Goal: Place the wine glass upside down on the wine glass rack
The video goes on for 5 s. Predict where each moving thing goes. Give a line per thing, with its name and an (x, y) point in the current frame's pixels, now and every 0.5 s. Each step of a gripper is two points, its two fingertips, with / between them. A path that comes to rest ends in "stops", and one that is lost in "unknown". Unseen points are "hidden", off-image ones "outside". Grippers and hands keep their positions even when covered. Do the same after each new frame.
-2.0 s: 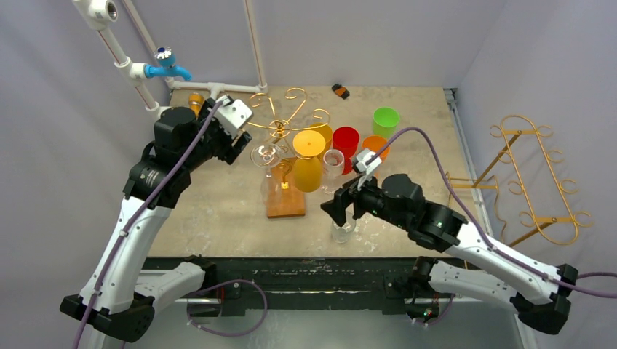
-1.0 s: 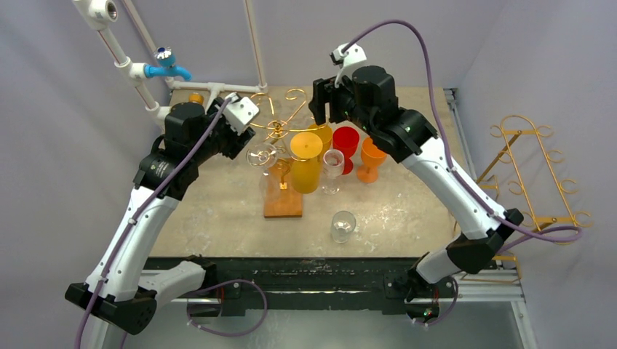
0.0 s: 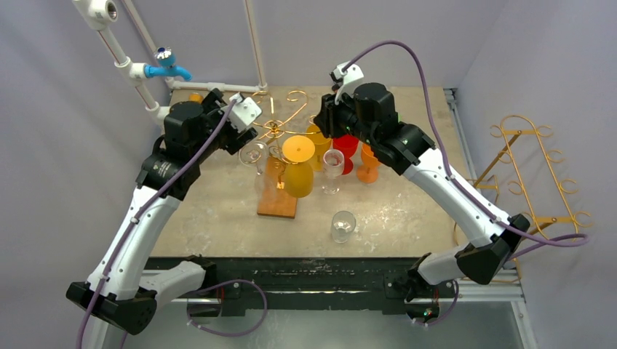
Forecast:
yellow plastic goblet: (298, 167) (297, 168) (295, 169) (295, 169) (295, 169) (295, 169) (282, 170) (273, 174) stops
clear champagne flute: (256, 170) (254, 169) (251, 169) (251, 169) (251, 169) (251, 169) (241, 164) (233, 160) (228, 162) stops
robot's left gripper: (223, 104)/(245, 127) (211, 86)/(235, 113) (223, 63)/(249, 86) (257, 92)/(274, 107) (264, 117)/(282, 136) (264, 122)/(277, 135) (262, 120)/(273, 133) (259, 114)/(270, 126) stops
robot's right gripper: (315, 119)/(323, 115) (313, 120)/(320, 117) (316, 120)/(321, 118) (317, 121)/(322, 120) (317, 121)/(321, 119) (318, 120)/(321, 119) (310, 127)/(312, 126) (303, 135)/(305, 134) (296, 123)/(311, 117) (298, 116)/(314, 111) (298, 108)/(313, 102)

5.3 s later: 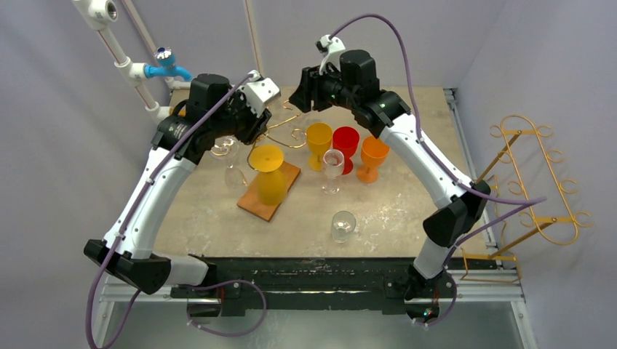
gold wine glass rack with wooden base: (265, 155) (265, 155) (265, 153) (265, 150) (264, 148) stops
yellow plastic goblet: (269, 175) (269, 175) (266, 175) (259, 173) (253, 170) (246, 165) (241, 163) stops
clear champagne flute: (228, 162) (229, 162) (229, 160) (227, 155) (224, 151) hidden hidden hidden (218, 135) stops
robot's left gripper: (258, 118)/(266, 128) (258, 119)/(266, 129) (260, 120)/(267, 129) (261, 117)/(267, 125) (257, 113)/(263, 121) (257, 111)/(262, 117) (247, 97)/(264, 117) (242, 94)/(262, 117) (235, 85)/(262, 114) (202, 63)/(240, 91) (205, 71)/(241, 100)
robot's right gripper: (291, 99)/(305, 94) (294, 101)/(300, 99) (297, 105)/(299, 104) (306, 110)/(308, 110) (301, 107)/(303, 107) (300, 107)/(302, 107) (300, 107)/(302, 107) (296, 89)/(302, 89) (311, 90)/(324, 91) (334, 135)/(350, 136) (336, 152)/(350, 151)

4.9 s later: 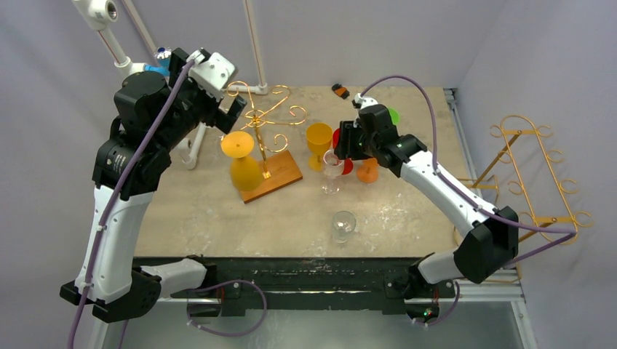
clear wine glass: (333, 171) (333, 169) (341, 156) (352, 120) (329, 102) (320, 102) (311, 104) (302, 112) (292, 126) (288, 130) (286, 136)
robot's left gripper: (205, 71)/(241, 99) (209, 76)/(243, 103) (225, 86)/(254, 116) (265, 109)/(283, 140) (282, 104)/(299, 127) (288, 101)/(292, 105) (274, 84)/(276, 87) (267, 75)/(269, 78) (260, 85)/(261, 88) (268, 94)/(268, 96) (268, 101)/(269, 103)
robot's right gripper: (336, 151)/(351, 150) (343, 160)/(346, 160) (357, 149)/(360, 148) (380, 112)/(383, 111) (356, 94)/(359, 94) (344, 99)/(346, 99) (334, 124)/(348, 116) (340, 145)/(361, 130) (321, 136)/(338, 115) (298, 161)/(310, 137) (287, 170)/(296, 152)

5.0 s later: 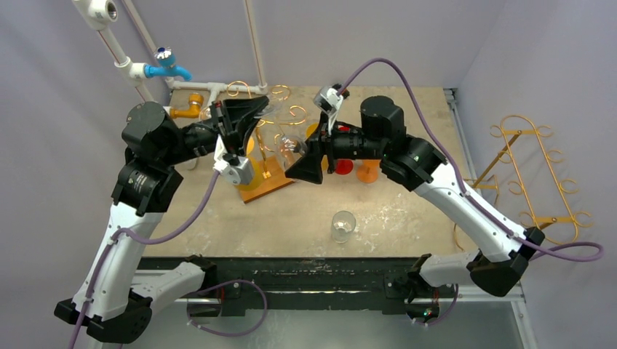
clear wine glass: (286, 137) (303, 142) (301, 144) (293, 146) (284, 146) (279, 149) (277, 153) (278, 155) (279, 153) stops
robot's left gripper: (268, 102)/(269, 104) (256, 93)/(267, 133) (240, 107)/(258, 148) (234, 101)/(258, 141) (229, 97)/(256, 135) (220, 92)/(251, 125) (214, 89)/(247, 119) stops
robot's right gripper: (287, 170)/(296, 152) (299, 170)/(313, 154) (302, 176)/(318, 162) (293, 172)/(310, 158) (286, 168)/(301, 153) (278, 174)/(293, 159) (274, 178)/(288, 162) (276, 183)/(288, 165) (277, 181)/(289, 163) stops

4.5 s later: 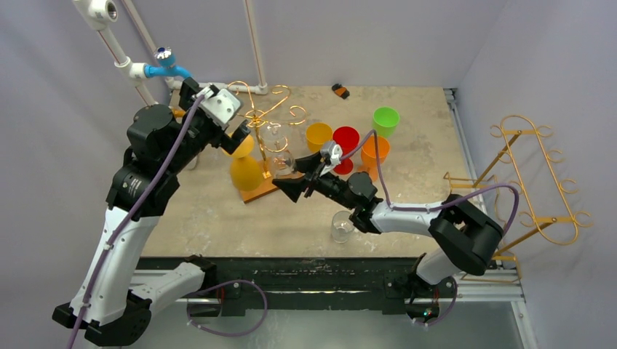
clear wine glass: (280, 151) (282, 151) (282, 156) (282, 159) (282, 160) (282, 161) (282, 161) (281, 160) (280, 159) (277, 160) (268, 159)
yellow plastic goblet: (242, 162) (242, 162) (242, 162) (242, 162) (242, 162) (242, 162) (242, 162) (242, 162) (241, 160) (238, 157) (234, 152)
robot's left gripper: (214, 91)/(246, 120) (215, 92)/(247, 121) (214, 91)/(247, 120) (218, 92)/(250, 120) (225, 91)/(256, 116) (236, 98)/(261, 117) (249, 107)/(258, 113) (255, 110)/(259, 113) (257, 110)/(259, 112) stops
robot's right gripper: (274, 179)/(286, 162) (275, 178)/(288, 162) (273, 182)/(287, 166) (277, 180)/(293, 161) (304, 158)/(324, 140) (300, 111)/(322, 101) (295, 114)/(311, 107) (301, 112)/(304, 111) (304, 116)/(307, 115) (301, 116)/(304, 116) (299, 121)/(303, 120)

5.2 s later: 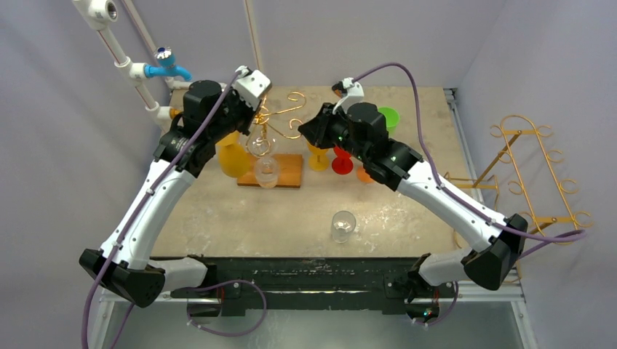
clear wine glass: (263, 160) (256, 160) (247, 152) (246, 155) (244, 155) (242, 158) (242, 157) (243, 154) (239, 151) (232, 153) (235, 149)
yellow plastic goblet: (231, 148) (229, 140) (228, 127) (226, 130) (225, 132) (225, 133) (226, 130) (225, 128) (225, 124) (225, 124) (228, 120)
robot's left gripper: (258, 106)/(260, 108) (261, 104)/(262, 106) (262, 99)/(264, 101) (259, 103)/(261, 105) (258, 105)/(259, 107) (258, 106)/(259, 107) (261, 104)/(262, 105) (261, 103)/(263, 104) (259, 101)/(261, 102) (252, 103)/(268, 117) (251, 98)/(267, 112)
robot's right gripper: (299, 129)/(302, 129) (294, 137)/(297, 136) (282, 138)/(292, 136) (308, 125)/(321, 123) (302, 108)/(313, 107) (304, 116)/(308, 116) (308, 119)/(311, 119) (307, 120)/(310, 120) (303, 123)/(306, 124) (296, 130)/(300, 130) (298, 131)/(305, 131)

